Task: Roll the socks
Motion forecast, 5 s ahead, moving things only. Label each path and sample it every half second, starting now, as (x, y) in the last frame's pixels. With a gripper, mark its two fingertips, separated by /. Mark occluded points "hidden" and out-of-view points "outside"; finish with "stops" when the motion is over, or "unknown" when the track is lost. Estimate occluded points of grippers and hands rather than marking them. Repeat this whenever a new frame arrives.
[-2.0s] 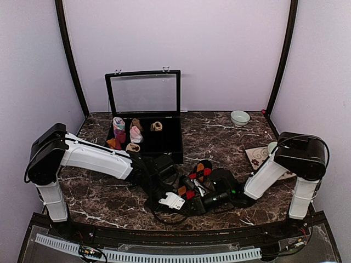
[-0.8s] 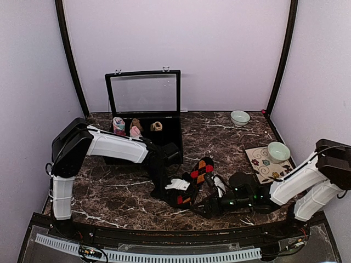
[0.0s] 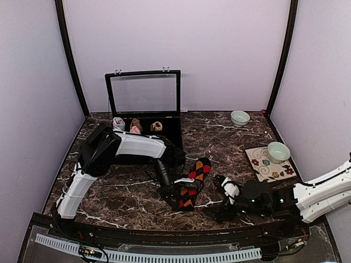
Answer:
left gripper: (175, 210)/(180, 208) (176, 210)/(180, 208) (177, 210)/(181, 208) (178, 210)/(182, 208) (179, 210)/(183, 208) (159, 188)/(168, 189) (155, 190)/(167, 190) (172, 209)/(181, 205) (183, 212)/(187, 208) stops
right gripper: (203, 210)/(214, 219) (190, 217)/(199, 221) (187, 215)/(194, 219) (185, 213)/(190, 217) (183, 210)/(187, 215) (182, 210)/(186, 214) (181, 209)/(184, 213) (182, 207)/(185, 212) stops

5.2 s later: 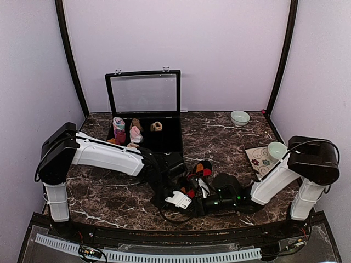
black, red and orange argyle socks: (194, 184) (191, 186) (192, 185) (192, 185) (191, 187) (191, 187) (191, 187) (190, 189) (188, 190) (189, 189) (190, 187)
left gripper: (185, 214)/(189, 209) (178, 218)/(185, 215) (178, 213)/(184, 210) (177, 209)/(183, 206) (172, 213)/(177, 211) (169, 214)/(173, 213) (170, 215)/(174, 213) (168, 211)/(173, 210) (153, 193)/(161, 195) (157, 215)/(168, 211) (180, 217)/(185, 213)
right gripper: (184, 207)/(186, 212) (189, 211)/(192, 219) (199, 211)/(207, 221) (205, 210)/(216, 223) (185, 213)/(193, 223) (167, 216)/(173, 222) (169, 213)/(174, 219) (174, 211)/(178, 217) (177, 215)/(181, 219) (179, 215)/(182, 219) (182, 211)/(184, 216)

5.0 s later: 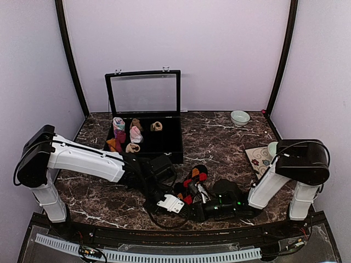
black, red and orange argyle socks: (190, 187) (190, 187) (189, 187) (188, 187) (190, 185) (189, 188) (185, 191) (185, 191) (184, 191) (183, 191) (180, 191)
left gripper: (179, 217)/(184, 213) (184, 219)/(188, 214) (182, 218)/(187, 215) (180, 218)/(186, 215) (180, 210)/(186, 207) (175, 213)/(180, 210) (168, 218)/(173, 216) (168, 217)/(172, 215) (167, 216)/(171, 214) (162, 211)/(168, 209) (141, 202)/(149, 205)
right gripper: (182, 212)/(184, 216) (183, 210)/(185, 215) (185, 210)/(188, 216) (187, 211)/(191, 217) (203, 212)/(213, 226) (201, 207)/(209, 234) (175, 218)/(181, 226) (166, 220)/(172, 227) (166, 217)/(172, 223) (167, 213)/(172, 219) (168, 219)/(173, 223)

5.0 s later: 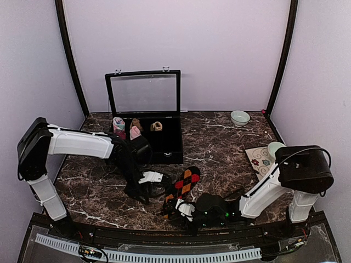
left gripper: (141, 202)/(149, 204) (152, 218)/(163, 215) (164, 220)/(172, 216) (175, 221)/(180, 217) (177, 220)/(182, 216) (172, 217)/(177, 214) (168, 215)/(173, 212) (166, 214)/(171, 211) (164, 213)/(169, 211) stops
right gripper: (168, 219)/(173, 223) (171, 215)/(175, 220) (175, 214)/(179, 219) (180, 212)/(183, 217) (187, 209)/(192, 216) (197, 206)/(205, 216) (202, 204)/(212, 215) (182, 212)/(189, 220) (168, 217)/(173, 223) (167, 215)/(172, 221) (167, 213)/(171, 219)

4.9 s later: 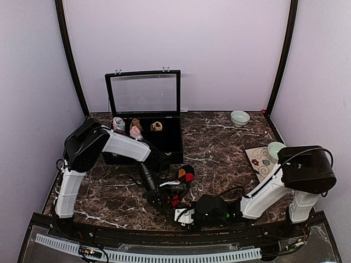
black, red and orange argyle socks: (179, 188) (176, 188) (173, 189) (172, 190) (172, 191) (173, 190) (174, 190) (175, 190) (175, 189) (174, 189) (173, 192)
left gripper: (163, 213)/(168, 211) (159, 215)/(165, 212) (150, 206)/(157, 205) (128, 192)/(138, 191) (122, 192)/(133, 189) (149, 213)/(156, 209) (168, 227)/(173, 222) (172, 226)/(176, 221) (175, 220)/(180, 215) (173, 212)/(177, 207) (164, 213)/(170, 209)
right gripper: (168, 214)/(173, 220) (164, 210)/(169, 216) (161, 209)/(164, 214) (161, 213)/(165, 217) (163, 214)/(167, 218) (165, 211)/(168, 215) (167, 209)/(170, 214) (169, 208)/(172, 213) (172, 205)/(174, 211) (177, 202)/(181, 209) (202, 194)/(209, 203)

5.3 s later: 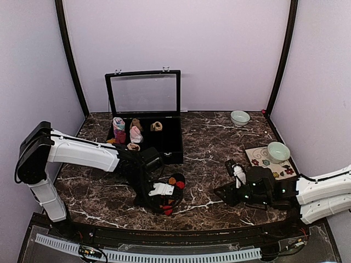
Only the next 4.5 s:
black, red and orange argyle socks: (173, 193) (172, 194) (176, 192) (183, 191) (185, 191) (186, 191) (189, 190) stops
left gripper: (160, 213)/(166, 210) (160, 216)/(167, 213) (165, 214)/(171, 211) (172, 212)/(178, 209) (176, 212)/(182, 209) stops
right gripper: (214, 190)/(224, 201) (181, 181)/(186, 189) (186, 175)/(189, 183) (189, 173)/(192, 180) (185, 173)/(189, 179) (184, 169)/(188, 175) (187, 151)/(191, 157) (183, 146)/(185, 153) (191, 157)/(195, 162) (200, 177)/(203, 183)

